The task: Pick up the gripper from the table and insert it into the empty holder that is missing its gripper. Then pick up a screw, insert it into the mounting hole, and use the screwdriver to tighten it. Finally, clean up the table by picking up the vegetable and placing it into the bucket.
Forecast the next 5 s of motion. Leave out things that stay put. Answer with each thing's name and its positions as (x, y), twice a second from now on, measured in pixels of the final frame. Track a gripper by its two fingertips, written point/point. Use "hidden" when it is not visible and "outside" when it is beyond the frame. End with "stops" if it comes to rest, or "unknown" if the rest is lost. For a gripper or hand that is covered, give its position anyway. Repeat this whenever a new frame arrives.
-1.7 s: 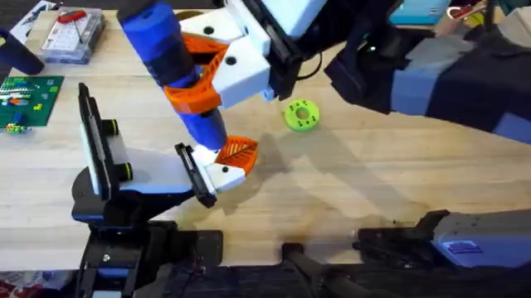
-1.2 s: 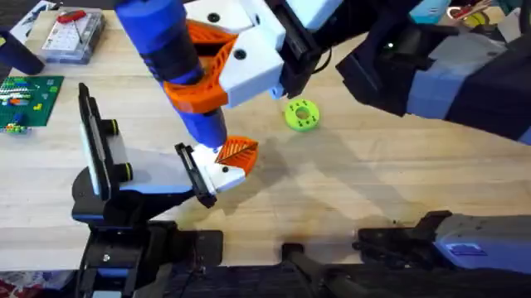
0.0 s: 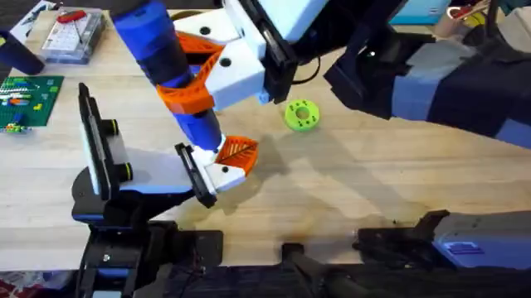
blue electric screwdriver: (169, 71) (173, 73) (176, 76) (179, 78) (179, 79) (180, 79) (182, 74) (180, 69) stops
robot's right gripper: (151, 83)/(151, 83) (155, 87)/(155, 87) (156, 88)/(156, 88) (160, 85)/(160, 85) (159, 84)/(159, 84) (163, 91)/(163, 91) (166, 85)/(166, 85) (160, 77)/(160, 77) (159, 77)/(159, 77) (162, 82)/(162, 82) (159, 77)/(159, 77)

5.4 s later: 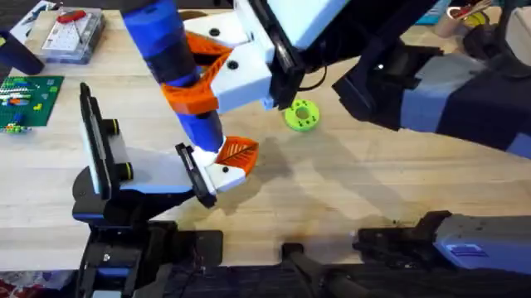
blue electric screwdriver: (175, 70) (174, 73) (172, 75) (173, 75) (175, 74) (177, 74) (179, 77) (180, 80) (180, 82) (179, 84) (178, 79)
robot's right gripper: (156, 81)/(156, 81) (155, 89)/(155, 89) (154, 85)/(154, 85) (154, 85)/(154, 85) (158, 82)/(158, 82) (159, 84)/(159, 84) (161, 89)/(161, 89) (163, 92)/(163, 92) (161, 97)/(161, 97) (162, 99)/(162, 99) (161, 89)/(161, 89)

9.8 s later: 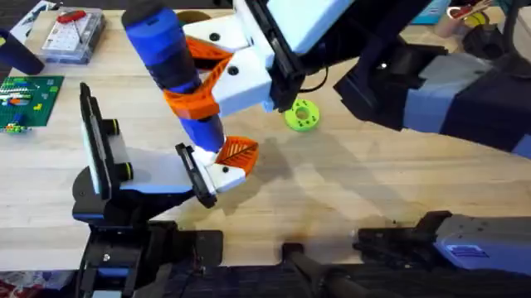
blue electric screwdriver: (176, 76) (176, 76) (175, 76) (175, 76) (175, 73) (174, 70) (173, 67) (177, 62) (183, 52) (188, 45) (189, 58)
robot's right gripper: (159, 87)/(159, 87) (159, 87)/(159, 87) (159, 87)/(159, 87) (158, 87)/(158, 87) (154, 80)/(154, 80) (153, 79)/(153, 79) (154, 77)/(154, 77) (159, 71)/(159, 71) (161, 69)/(161, 69) (169, 53)/(169, 53) (173, 64)/(173, 64)

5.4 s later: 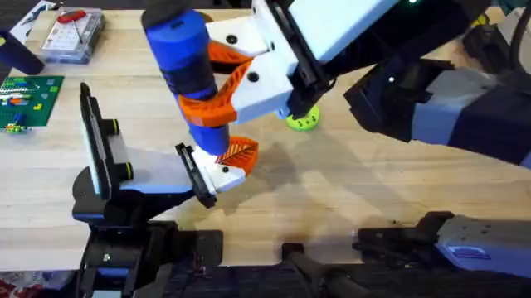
blue electric screwdriver: (190, 81) (184, 60) (184, 64) (184, 69) (183, 70) (183, 73) (183, 75) stops
robot's right gripper: (172, 90)/(172, 90) (164, 68)/(164, 68) (165, 73)/(165, 73) (166, 79)/(166, 79) (163, 77)/(163, 77) (164, 83)/(164, 83) (165, 85)/(165, 85) stops

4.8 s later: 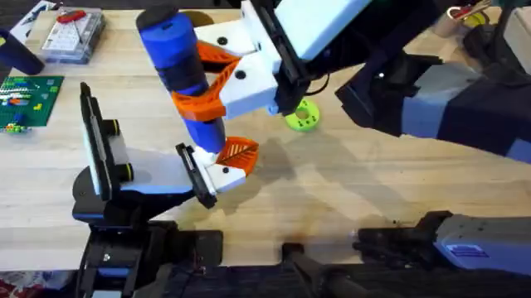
blue electric screwdriver: (184, 79) (184, 79) (181, 78) (173, 86) (177, 79) (173, 69) (175, 70) (177, 39) (173, 21) (167, 25) (163, 29)
robot's right gripper: (166, 89)/(166, 89) (167, 89)/(167, 89) (164, 87)/(164, 87) (156, 96)/(156, 96) (160, 86)/(160, 86) (154, 79)/(154, 79) (155, 83)/(155, 83) (156, 49)/(156, 49) (144, 16)/(144, 16) (133, 31)/(133, 31) (137, 44)/(137, 44)

